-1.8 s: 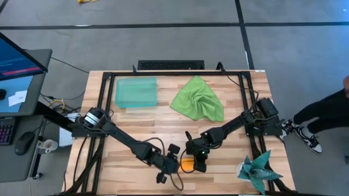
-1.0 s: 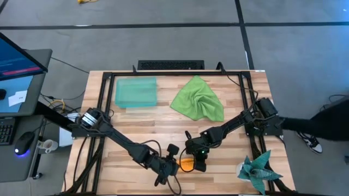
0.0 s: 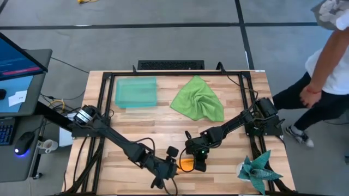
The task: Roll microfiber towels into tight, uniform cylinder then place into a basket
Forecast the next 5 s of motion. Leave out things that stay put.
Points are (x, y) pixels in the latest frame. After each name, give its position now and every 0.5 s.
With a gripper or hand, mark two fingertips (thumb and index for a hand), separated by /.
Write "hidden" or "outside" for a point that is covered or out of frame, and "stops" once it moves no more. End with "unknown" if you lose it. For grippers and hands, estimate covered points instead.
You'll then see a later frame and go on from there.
human hand with red bracelet on the left: (302, 100)/(306, 107) (289, 79)/(293, 87) (306, 50)/(312, 57) (291, 30)/(294, 39) (274, 18)/(279, 25) (288, 28)/(292, 36) (302, 38)/(306, 46) (316, 53)/(321, 61) (327, 75)/(333, 83) (334, 96)/(341, 103) (339, 106)/(345, 113)
robot's left gripper: (180, 168)/(178, 173) (182, 164)/(181, 166) (179, 160)/(179, 162) stops
robot's right gripper: (196, 166)/(196, 164) (196, 166)/(196, 164) (195, 166)/(196, 164) (194, 166)/(195, 161) (195, 165)/(195, 161) (196, 164)/(196, 160) (194, 164)/(196, 159) (194, 156)/(195, 151) (196, 154)/(197, 148) (197, 152)/(197, 145) (193, 162)/(191, 155)

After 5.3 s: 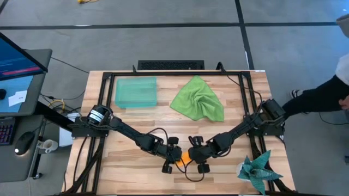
human hand with red bracelet on the left: (339, 102)/(344, 109) outside (341, 59)/(345, 67) (337, 55)/(341, 63) (335, 54)/(339, 61) (320, 46)/(324, 55) (306, 37)/(312, 48) (303, 34)/(309, 44) (306, 32)/(314, 42) (317, 41)/(324, 50) (330, 53)/(335, 61)
robot's left gripper: (179, 159)/(179, 161) (182, 157)/(182, 159) (186, 158)/(186, 160) (188, 157)/(188, 162) (182, 150)/(184, 160) (180, 154)/(183, 163) (182, 156)/(183, 160) (182, 158)/(182, 159) (180, 158)/(181, 159) (179, 156)/(179, 157) (174, 155)/(174, 156)
robot's right gripper: (194, 160)/(193, 155) (194, 160)/(193, 156) (193, 160)/(193, 156) (193, 160)/(192, 156) (193, 160)/(192, 156) (192, 160)/(191, 156) (192, 160)/(191, 156) (191, 161)/(191, 156) (192, 160)/(191, 153) (199, 147)/(199, 139) (193, 154)/(193, 145)

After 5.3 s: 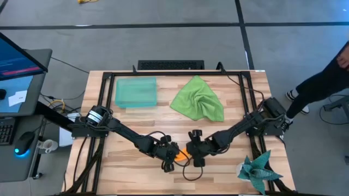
orange microfiber towel: (183, 155) (181, 155) (178, 152) (167, 139) (155, 115) (143, 88) (142, 87) (140, 87) stops
human hand with red bracelet on the left: (338, 60)/(342, 68) (329, 67)/(333, 75) (334, 72)/(339, 79) (345, 71)/(347, 77) outside outside outside outside (335, 15)/(340, 21) outside outside
robot's left gripper: (173, 155)/(174, 156) (173, 155)/(173, 156) (170, 153)/(170, 154) (156, 138)/(156, 139) (145, 108)/(145, 109) (135, 84)/(136, 85) (130, 81)/(130, 82) (132, 85)/(133, 86) (130, 83)/(132, 87) (125, 81)/(128, 85) (122, 79)/(125, 84)
robot's right gripper: (189, 153)/(188, 144) (190, 157)/(190, 150) (185, 156)/(185, 155) (170, 142)/(170, 141) (156, 111)/(156, 110) (147, 93)/(147, 91) (143, 88)/(143, 87) (145, 88)/(145, 87) stops

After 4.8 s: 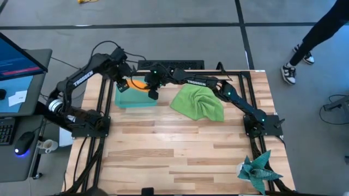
orange microfiber towel: (139, 86) (138, 94) (140, 95) (140, 97) (141, 100) stops
robot's left gripper: (122, 80)/(125, 85) (119, 76)/(123, 82) (118, 77)/(122, 82) (118, 77)/(122, 82) (118, 77)/(122, 82) (119, 78)/(123, 83) (131, 87)/(133, 93) (146, 93)/(147, 99) (169, 107)/(167, 113) (179, 107)/(178, 113) (179, 106)/(178, 111)
robot's right gripper: (144, 88)/(144, 87) (145, 96)/(145, 95) (148, 96)/(148, 95) (147, 100)/(146, 97) (147, 102)/(146, 95) (163, 99)/(163, 94) (186, 99)/(186, 95) (200, 111)/(200, 107) (201, 124)/(202, 120) (203, 129)/(204, 125) (203, 131)/(203, 127)

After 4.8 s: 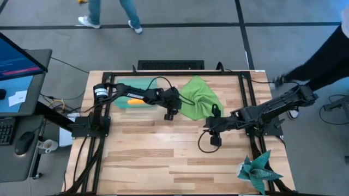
green microfiber towel: (198, 101) (198, 101) (197, 108) (186, 125) (179, 134) (177, 136) (177, 136) (178, 137) (180, 143) (180, 152) (179, 152)
human hand with red bracelet on the left: outside outside (317, 56)/(323, 65) (336, 75)/(340, 82) outside outside outside (312, 103)/(317, 109) (316, 106)/(322, 113) (327, 111)/(332, 119) (333, 116)/(336, 125)
robot's left gripper: (179, 106)/(178, 111) (176, 110)/(176, 113) (173, 126)/(173, 126) (163, 151)/(163, 151) (156, 163)/(156, 163) (157, 162)/(157, 162) (157, 162)/(157, 162) (156, 161)/(156, 161) (153, 162)/(153, 162) (148, 176)/(148, 176) (149, 161)/(149, 161)
robot's right gripper: (203, 131)/(203, 127) (203, 131)/(203, 127) (207, 137)/(207, 133) (211, 145)/(211, 141) (207, 155)/(207, 151) (203, 150)/(203, 146) (205, 152)/(205, 144) (205, 149)/(205, 149) (212, 168)/(212, 168) (215, 182)/(215, 182) (215, 171)/(215, 171)

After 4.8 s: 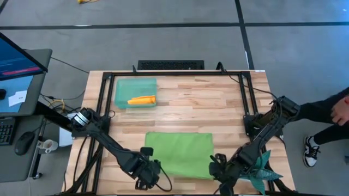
green microfiber towel: (179, 155) (179, 148) (178, 145) (178, 145) (178, 145) (178, 145) (178, 145) (178, 143) (180, 140) stops
human hand with red bracelet on the left: (332, 115)/(335, 124) (333, 117)/(336, 125) (330, 116)/(333, 124) (326, 114)/(330, 122) (322, 112)/(326, 120) (326, 113)/(331, 121) (326, 108)/(330, 116) (318, 103)/(321, 110) (313, 101)/(317, 108) (313, 100)/(316, 107) (316, 103)/(320, 110)
robot's left gripper: (148, 171)/(148, 171) (152, 148)/(152, 148) (151, 138)/(151, 138) (152, 136)/(153, 139) (151, 136)/(152, 141) (163, 143)/(164, 148) (173, 143)/(174, 148) (170, 137)/(171, 141) (175, 125)/(176, 129) (190, 138)/(190, 143) (196, 143)/(197, 148)
robot's right gripper: (216, 181)/(216, 181) (211, 154)/(211, 154) (207, 147)/(207, 147) (206, 143)/(206, 143) (205, 138)/(205, 137) (210, 139)/(212, 132) (209, 130)/(211, 122) (208, 119)/(212, 114) (207, 122)/(211, 116) stops

